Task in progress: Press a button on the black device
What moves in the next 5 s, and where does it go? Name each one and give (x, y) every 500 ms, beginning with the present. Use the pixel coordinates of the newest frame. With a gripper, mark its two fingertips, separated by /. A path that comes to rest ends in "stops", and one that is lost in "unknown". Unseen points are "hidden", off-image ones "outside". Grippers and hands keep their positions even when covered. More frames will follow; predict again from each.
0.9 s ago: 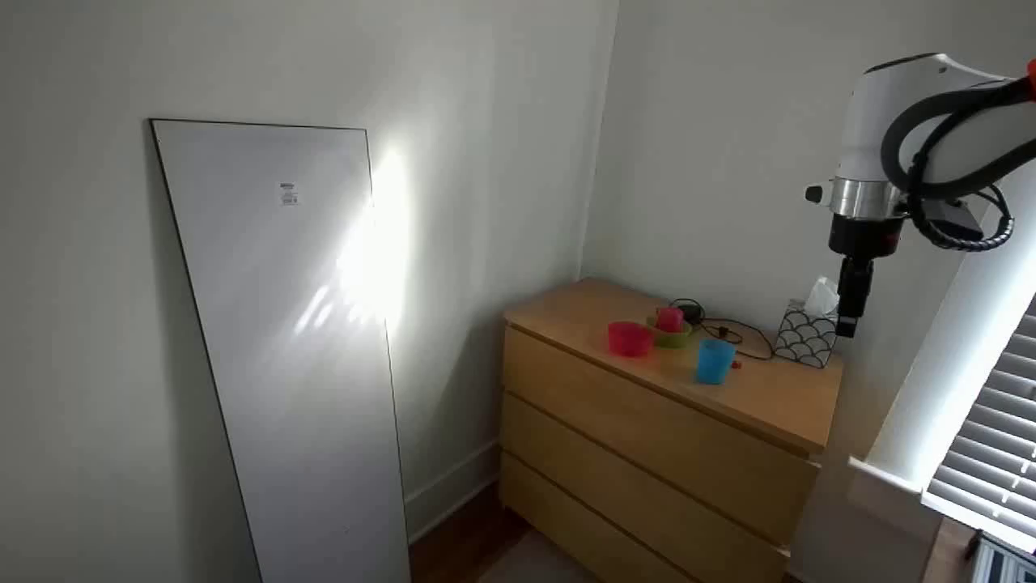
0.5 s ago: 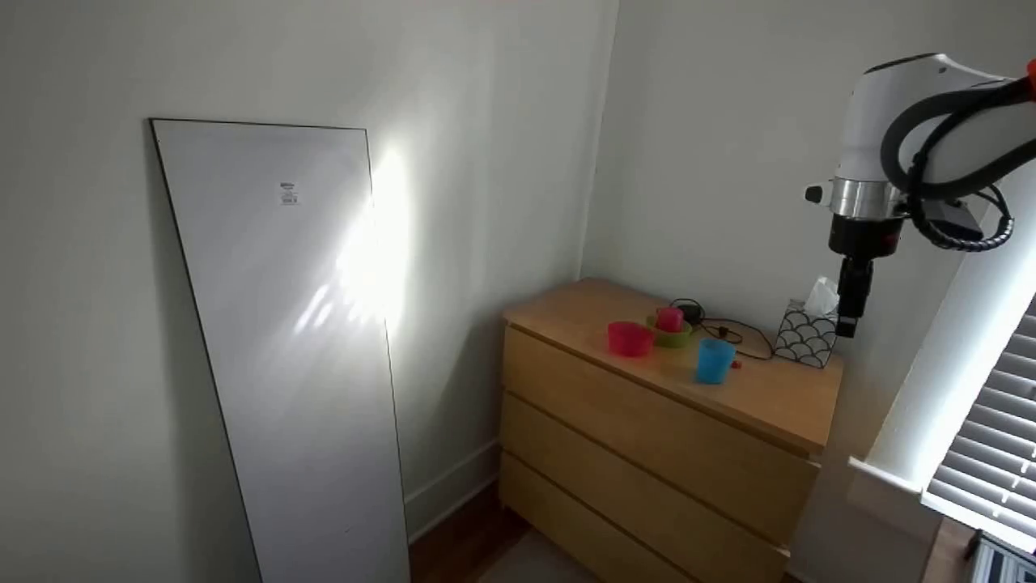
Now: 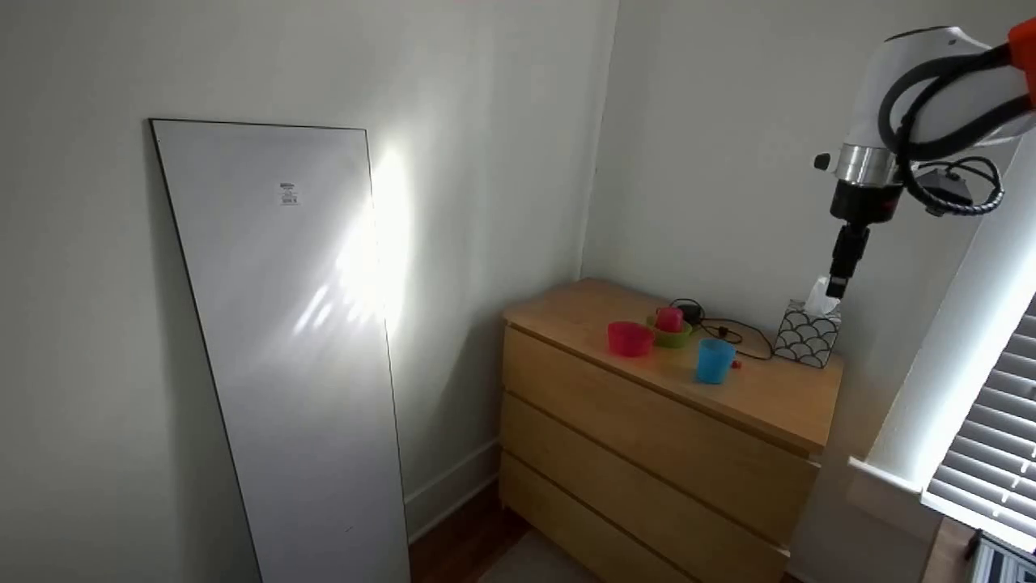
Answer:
gripper: (841, 274)/(834, 295) (805, 231)/(790, 242) (766, 234)/(748, 242) (762, 243)/(743, 250) (744, 244)/(725, 251) (719, 271)/(702, 274) (711, 289)/(708, 289) (711, 297)/(711, 297) (710, 295)/(710, 295) (700, 297)/(699, 297) (696, 299)/(696, 299)

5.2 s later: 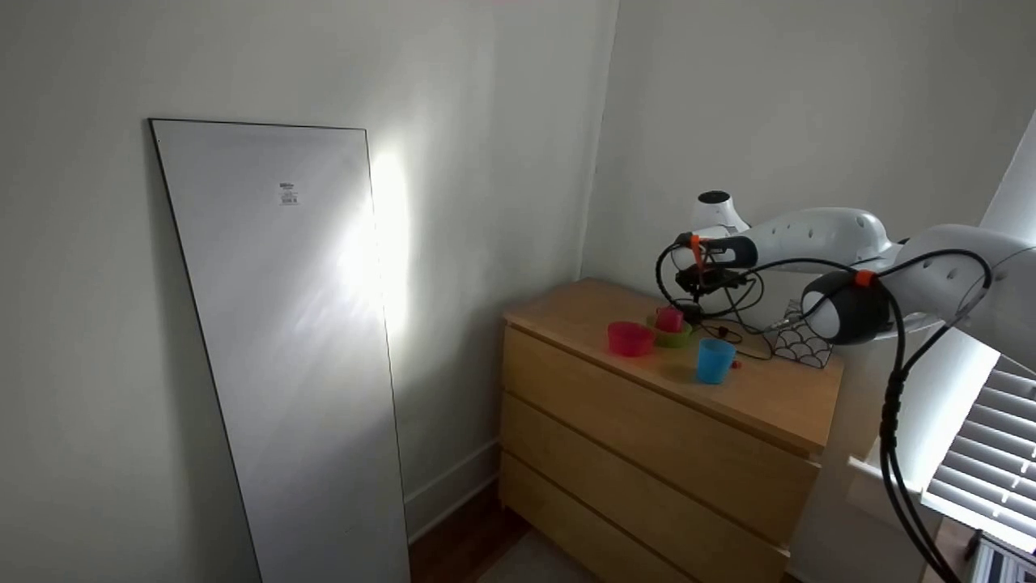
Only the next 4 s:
gripper: (698, 301)/(697, 301) (696, 304)/(695, 304) (694, 306)/(693, 306) (692, 306)/(692, 306) (693, 307)/(692, 307) (694, 308)/(694, 308) (695, 304)/(695, 304) (701, 287)/(701, 287) (718, 280)/(710, 280)

